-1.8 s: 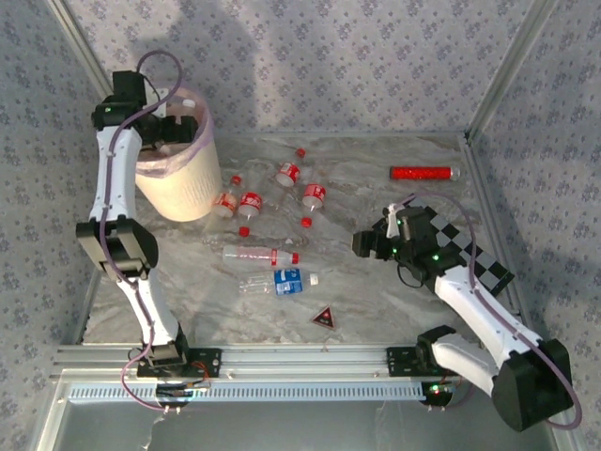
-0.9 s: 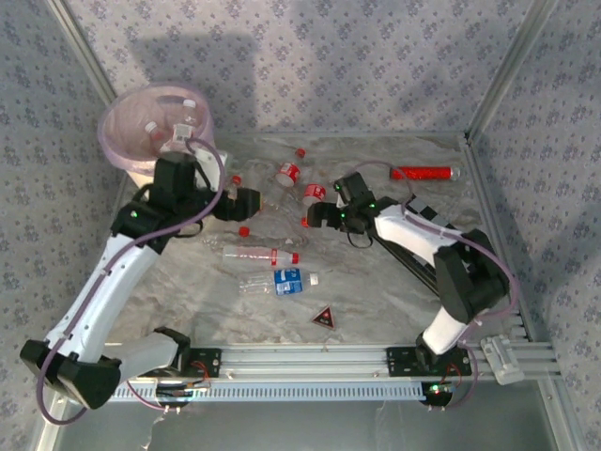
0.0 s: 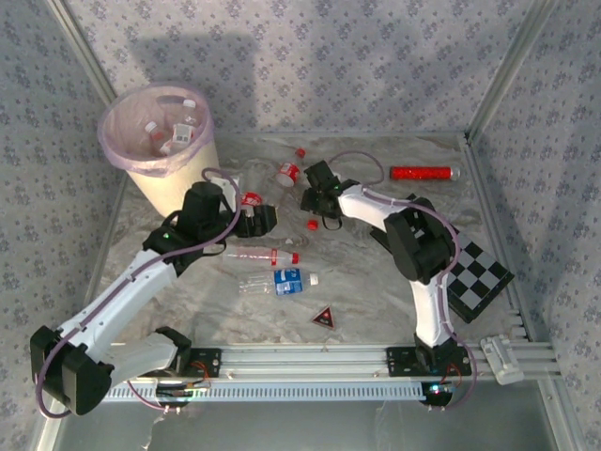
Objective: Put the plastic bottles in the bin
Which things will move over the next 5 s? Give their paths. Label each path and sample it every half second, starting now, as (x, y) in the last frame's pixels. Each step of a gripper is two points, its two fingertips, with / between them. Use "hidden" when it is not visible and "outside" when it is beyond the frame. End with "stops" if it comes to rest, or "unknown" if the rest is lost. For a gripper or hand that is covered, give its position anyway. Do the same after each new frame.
red-label cola bottle: (316, 194) (316, 213) (310, 219) (301, 215) (295, 208) (226, 135) (153, 104) (149, 114) (160, 129) (168, 134) (171, 133)
robot's left gripper: (245, 214)/(274, 213) (269, 205)/(293, 201) (289, 207)/(313, 203) (299, 205)/(310, 204) (295, 200)/(305, 199) (223, 115)/(235, 113) (129, 85)/(144, 80) (117, 92)/(133, 88) (147, 126)/(161, 124) (164, 129)/(177, 128) (147, 113)/(178, 112)
robot's right gripper: (309, 204)/(325, 208) (318, 227)/(333, 226) (303, 242)/(316, 236) (299, 243)/(313, 236) (298, 244)/(326, 229) (326, 241)/(355, 231) (328, 243)/(358, 233) (332, 244)/(362, 235) (333, 247)/(363, 238) (330, 253)/(359, 243) (315, 279)/(332, 251)

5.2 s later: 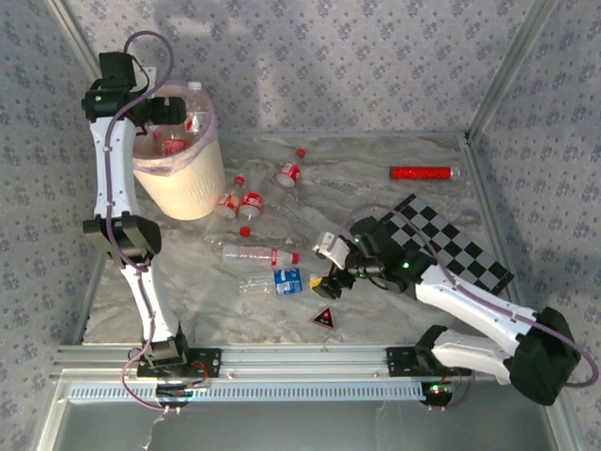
blue-label water bottle: (278, 283) (278, 283) (277, 281) (274, 278) (279, 262) (308, 209) (305, 203) (307, 203) (301, 197) (203, 139) (149, 116)
robot's left gripper: (144, 114)/(178, 113) (119, 99)/(160, 98) (168, 180)/(196, 170) (179, 201)/(203, 190) (186, 198)/(207, 187) (247, 197)/(269, 191) (297, 199)/(321, 194) (311, 190)/(322, 187) (313, 188)/(323, 186) (228, 130)/(242, 127) (118, 91)/(135, 87)
robot's right gripper: (311, 283)/(322, 253) (297, 298)/(297, 267) (297, 298)/(295, 270) (292, 295)/(292, 276) (292, 281)/(295, 262) (312, 236)/(325, 225) (302, 233)/(314, 224) (303, 228)/(316, 219) (303, 229)/(324, 215) (328, 229)/(356, 213) (332, 236)/(360, 221)

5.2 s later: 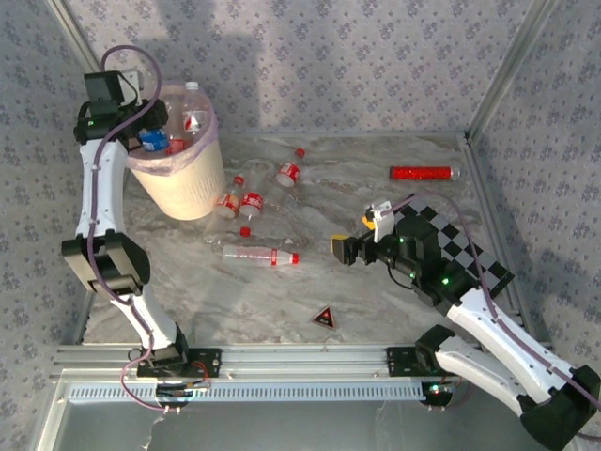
blue-label water bottle: (147, 120) (170, 131) (181, 133) (191, 133) stops
slim clear bottle with red cap: (260, 256) (260, 256) (260, 256) (260, 256) (260, 256) (262, 256) (266, 256) (271, 250) (277, 238) (284, 226) (223, 178)
robot's left gripper: (145, 113)/(160, 110) (167, 126)/(191, 124) (156, 116)/(183, 114) (142, 113)/(177, 110) (175, 187)/(202, 178) (192, 217)/(211, 201) (201, 223)/(216, 205) (246, 225)/(263, 215) (270, 212)/(284, 203) (270, 201)/(280, 197) (171, 98)/(186, 93)
robot's right gripper: (334, 236)/(362, 220) (334, 238)/(363, 222) (327, 247)/(354, 229) (302, 267)/(313, 235) (275, 269)/(277, 240) (270, 272)/(271, 246) (276, 270)/(277, 258) (301, 240)/(305, 234) (290, 250)/(294, 244) (284, 249)/(296, 236) (292, 252)/(315, 230)

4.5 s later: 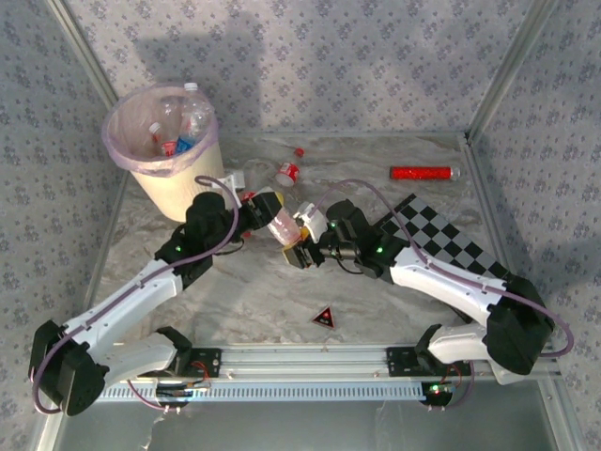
slim clear bottle with red cap: (284, 226) (223, 178) (162, 130) (148, 131) (158, 142) (157, 142) (149, 141) (144, 142) stops
red-label cola bottle: (285, 179) (285, 179) (285, 179) (285, 179) (287, 179) (287, 179) (287, 179) (287, 179) (288, 189) (290, 207) (282, 212)
robot's left gripper: (270, 201)/(280, 196) (168, 96)/(184, 91) (102, 81)/(119, 73) (134, 108)/(150, 104) (152, 131)/(166, 127) (144, 124)/(172, 117) (124, 122)/(163, 114) (185, 177)/(218, 174) (205, 182)/(236, 179) (235, 177)/(261, 171) (250, 184)/(278, 177)
robot's right gripper: (284, 250)/(296, 236) (292, 252)/(315, 230) (304, 258)/(329, 236) (314, 260)/(340, 239) (317, 257)/(343, 238) (315, 214)/(343, 215) (285, 190)/(310, 198) (270, 195)/(293, 204) (283, 202)/(299, 208) (292, 235)/(308, 232) (284, 251)/(298, 241)

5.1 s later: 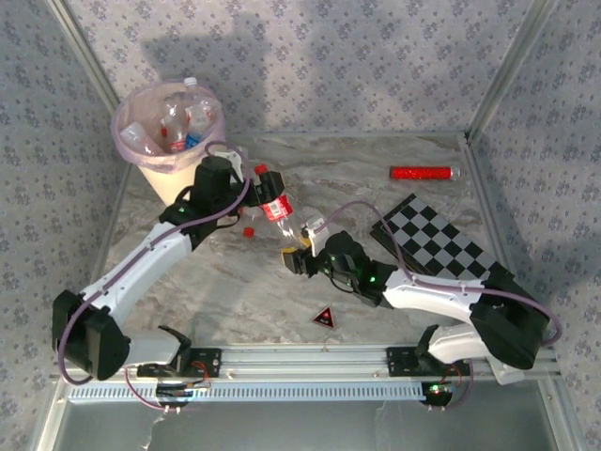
cream bin with pink liner: (177, 149) (177, 149) (177, 149) (177, 149) (177, 149) (177, 150) (204, 154) (253, 157) (269, 158) stops
red-label cola bottle: (177, 132) (177, 132) (177, 132) (177, 132) (177, 132) (178, 132) (209, 135) (259, 138) (274, 140) stops
blue-label water bottle: (198, 129) (198, 129) (198, 129) (198, 129) (198, 129) (200, 128) (231, 131) (282, 135) (298, 139) stops
slim clear bottle with red cap: (144, 143) (144, 143) (144, 143) (145, 143) (146, 144) (152, 147) (181, 151) (227, 153) (240, 152) stops
red-label cola bottle: (280, 212) (281, 214) (269, 191) (226, 163) (183, 135) (170, 126) (209, 137) (258, 141) (272, 142) stops
red-label cola bottle: (256, 199) (256, 199) (256, 199) (256, 199) (256, 199) (256, 199) (280, 201) (316, 205) (346, 208) (358, 208) (359, 207)
orange-label bottle: (229, 211) (229, 211) (229, 211) (229, 211) (229, 211) (229, 211) (250, 218) (282, 232) (313, 247) (329, 256) (331, 257)
robot's left gripper: (253, 186)/(280, 179) (270, 185)/(281, 182) (253, 156)/(263, 154) (94, 78)/(108, 71) (122, 83)/(136, 78) (161, 98)/(174, 98) (202, 115)/(213, 114) (254, 116)/(264, 116) (263, 116)/(284, 117) (231, 92)/(262, 96) (216, 140)/(246, 142)
robot's right gripper: (284, 250)/(299, 239) (285, 251)/(299, 240) (282, 252)/(309, 232) (296, 253)/(325, 235) (302, 258)/(331, 241) (305, 261)/(334, 244) (308, 259)/(338, 243) (341, 240)/(370, 239) (336, 214)/(365, 220) (344, 215)/(370, 220) (351, 212)/(365, 215)

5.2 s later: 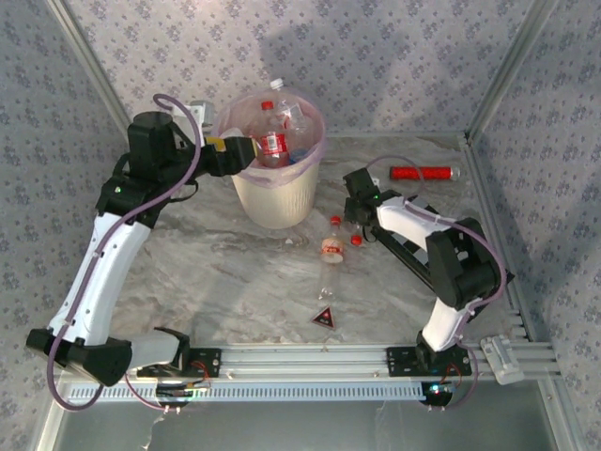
red-label cola bottle: (277, 141) (277, 141) hidden hidden hidden (277, 141) (277, 141) (283, 141) (288, 143) stops
red-label cola bottle: (359, 206) (369, 189) (349, 192) (332, 195) (335, 190) (248, 101) (228, 98) (246, 122) (253, 135) stops
robot's left gripper: (225, 143)/(253, 143) (250, 130)/(272, 127) (305, 125)/(328, 126) (322, 140)/(345, 142) (327, 139)/(338, 141) (211, 56)/(227, 53) (193, 50)/(212, 50) (235, 92)/(252, 95) (238, 100)/(254, 102) (235, 98)/(255, 100) (213, 76)/(246, 81)
robot's right gripper: (353, 212)/(366, 214) (371, 192)/(383, 193) (345, 209)/(356, 204) (335, 210)/(344, 204) (335, 206)/(348, 199) (338, 218)/(370, 207) (349, 235)/(382, 228) (354, 235)/(388, 235) (340, 238)/(371, 242) (326, 243)/(356, 247) (333, 235)/(348, 238)

